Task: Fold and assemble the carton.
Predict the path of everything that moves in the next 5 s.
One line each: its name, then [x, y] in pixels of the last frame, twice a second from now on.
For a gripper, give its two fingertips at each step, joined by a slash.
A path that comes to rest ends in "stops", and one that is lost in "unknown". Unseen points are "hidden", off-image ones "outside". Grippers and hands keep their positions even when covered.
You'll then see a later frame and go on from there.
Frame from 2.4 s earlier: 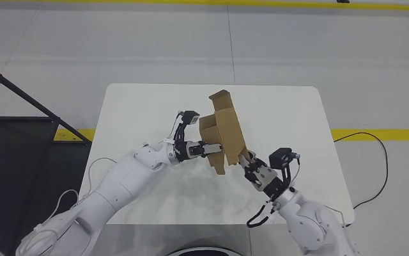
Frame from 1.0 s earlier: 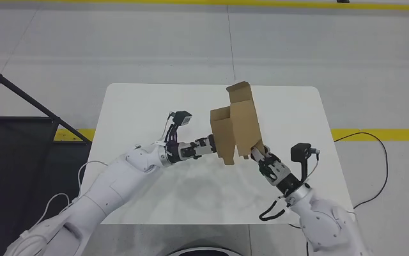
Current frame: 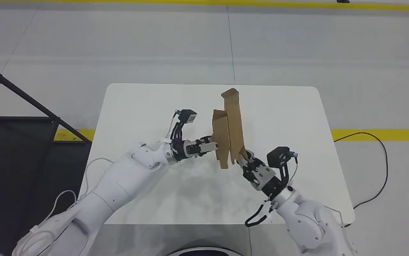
brown cardboard carton: [229, 131] [231, 131] [234, 132] [235, 131] [237, 132] [238, 132] [236, 132] [231, 133] [227, 140] [229, 157] [227, 169]
robot's left gripper: [225, 138]/[215, 146] [227, 138]/[217, 146] [225, 138]/[213, 148] [224, 140]/[210, 153] [226, 139]/[211, 153] [228, 139]/[215, 151] [227, 138]/[214, 150] [215, 138]/[201, 154] [206, 143]/[193, 163] [201, 148]/[188, 171] [196, 156]/[182, 183]
robot's right gripper: [236, 154]/[236, 153] [237, 153]/[237, 153] [239, 151]/[239, 151] [241, 149]/[241, 149] [238, 152]/[238, 152] [234, 155]/[235, 155] [236, 154]/[236, 154] [240, 155]/[240, 155] [241, 159]/[241, 159] [250, 171]/[250, 171] [250, 179]/[250, 179]

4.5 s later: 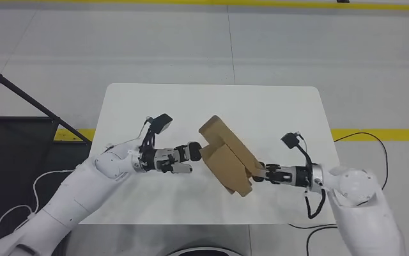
brown cardboard carton: [229, 157] [227, 169] [224, 176] [222, 178] [220, 180] [218, 177] [216, 176] [219, 171] [219, 172] stops
robot's left gripper: [201, 148]/[188, 171] [196, 156]/[182, 183] [197, 158]/[184, 182] [202, 162]/[191, 186] [208, 168]/[199, 189] [214, 171]/[205, 193] [217, 171]/[206, 193] [216, 161]/[203, 181] [216, 162]/[203, 184] [215, 167]/[205, 188] [215, 170]/[207, 191]
robot's right gripper: [250, 171]/[250, 171] [250, 179]/[250, 179] [247, 183]/[247, 183] [247, 185]/[247, 185] [245, 185]/[245, 185] [243, 181]/[243, 180] stops

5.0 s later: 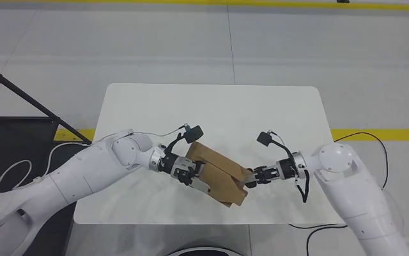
brown cardboard carton: [217, 175] [217, 174] [217, 173] [219, 173] [219, 170] [221, 165] [224, 160] [221, 151] [207, 135] [201, 142] [205, 143]
robot's left gripper: [215, 170]/[207, 191] [215, 172]/[210, 188] [216, 178]/[214, 184] [214, 179]/[214, 181] [216, 175]/[216, 176] [216, 164]/[216, 164] [218, 163]/[218, 164] [218, 151]/[218, 151] [196, 133]/[195, 133] [192, 140]/[191, 140] [198, 140]/[198, 140]
robot's right gripper: [241, 180]/[241, 180] [242, 179]/[242, 179] [243, 176]/[243, 176] [244, 175]/[244, 175] [244, 173]/[245, 172] [276, 165]/[264, 161] [277, 163]/[265, 161] [278, 173]/[263, 157] [265, 179]/[260, 160] [263, 175]/[262, 157] [254, 202]/[257, 158]

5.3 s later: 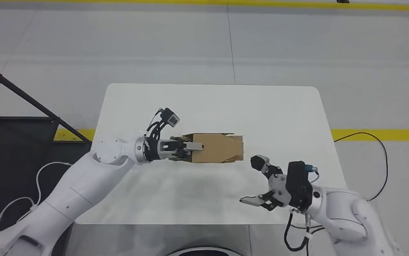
brown cardboard carton: [210, 148] [216, 152] [217, 152] [217, 157] [217, 154] stops
robot's left gripper: [204, 145]/[204, 145] [209, 148]/[209, 148] [212, 151]/[212, 151] stops
robot's right gripper: [241, 204]/[252, 157] [232, 201]/[247, 155] [227, 200]/[241, 155] [235, 206]/[241, 161] [247, 188]/[245, 157] [247, 183]/[248, 156] [238, 171]/[239, 159] [239, 161]/[239, 159] [240, 161]/[240, 161] [253, 172]/[252, 148] [247, 195]/[247, 155]

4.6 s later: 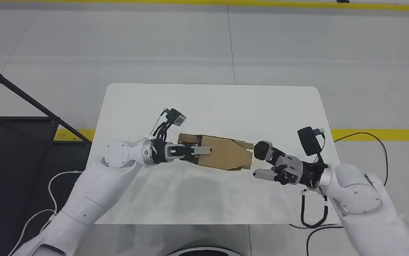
robot's left gripper: [212, 148]/[212, 148] [214, 149]/[214, 149] [215, 149]/[215, 149] [215, 148]/[215, 148] [214, 147]/[214, 147] [204, 141]/[204, 141] [207, 141]/[207, 140] [207, 139]/[207, 139] [210, 141]/[210, 141] [214, 146]/[214, 146] [213, 145]/[213, 145]
robot's right gripper: [255, 176]/[256, 146] [246, 198]/[244, 158] [241, 194]/[240, 154] [233, 199]/[232, 161] [237, 197]/[233, 160] [260, 205]/[256, 164] [259, 205]/[255, 162] [272, 206]/[258, 163] [267, 214]/[249, 169] [275, 185]/[252, 156] [286, 175]/[260, 150]

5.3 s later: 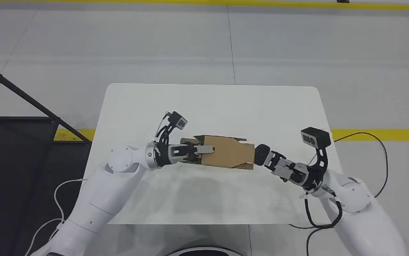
brown cardboard carton: [220, 152] [222, 152] [221, 154] [221, 157] [221, 156] [218, 159] stops
robot's left gripper: [215, 147]/[215, 147] [217, 147]/[217, 147] [220, 152]/[220, 152] [221, 155]/[221, 155] [217, 151]/[217, 151] [213, 151]/[213, 151] stops
robot's right gripper: [276, 171]/[254, 151] [273, 186]/[248, 158] [253, 190]/[242, 157] [230, 196]/[233, 160] [263, 211]/[253, 157] [282, 211]/[276, 154] [247, 204]/[261, 152] [238, 183]/[266, 143] [233, 180]/[263, 141] [229, 180]/[258, 141] [229, 172]/[243, 152]

